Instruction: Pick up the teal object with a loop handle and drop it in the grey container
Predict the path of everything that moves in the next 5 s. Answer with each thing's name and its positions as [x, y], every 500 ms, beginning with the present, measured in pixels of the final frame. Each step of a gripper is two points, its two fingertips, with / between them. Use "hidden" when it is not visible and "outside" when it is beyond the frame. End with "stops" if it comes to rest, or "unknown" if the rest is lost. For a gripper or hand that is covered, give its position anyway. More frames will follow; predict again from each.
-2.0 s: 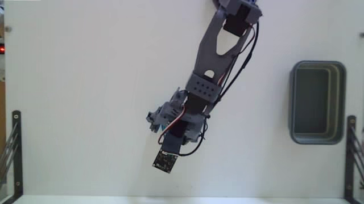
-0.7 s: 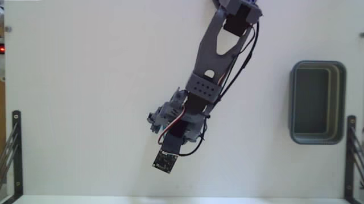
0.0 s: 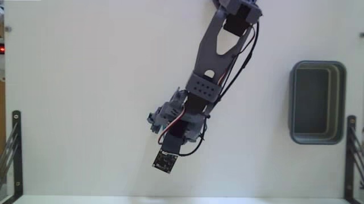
teal cap with loop handle: [173, 117] [173, 117] [173, 119] [172, 121] [172, 123] [173, 124] [187, 127] [205, 131] [233, 134] [270, 126] [296, 113]
gripper: [171, 139]/[182, 118] [171, 138]/[182, 117] [172, 139]/[183, 118] [171, 142]/[182, 120] [171, 144]/[183, 121] [171, 144]/[183, 121] [173, 145]/[185, 122] [201, 150]/[208, 125] [241, 152]/[241, 126] [284, 143]/[277, 117] [315, 126]/[301, 102]

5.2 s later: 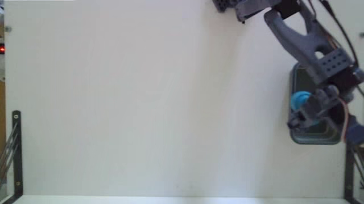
teal cap with loop handle: [305, 108] [313, 101] stops
gripper: [323, 120]/[308, 97] [331, 112]/[314, 90] [332, 111]/[305, 76] [334, 111]/[300, 68] [334, 111]/[300, 68] [333, 110]/[300, 67] [317, 112]/[288, 66] [293, 108]/[273, 60] [269, 99]/[258, 51] [252, 90]/[248, 42] [246, 85]/[245, 38]

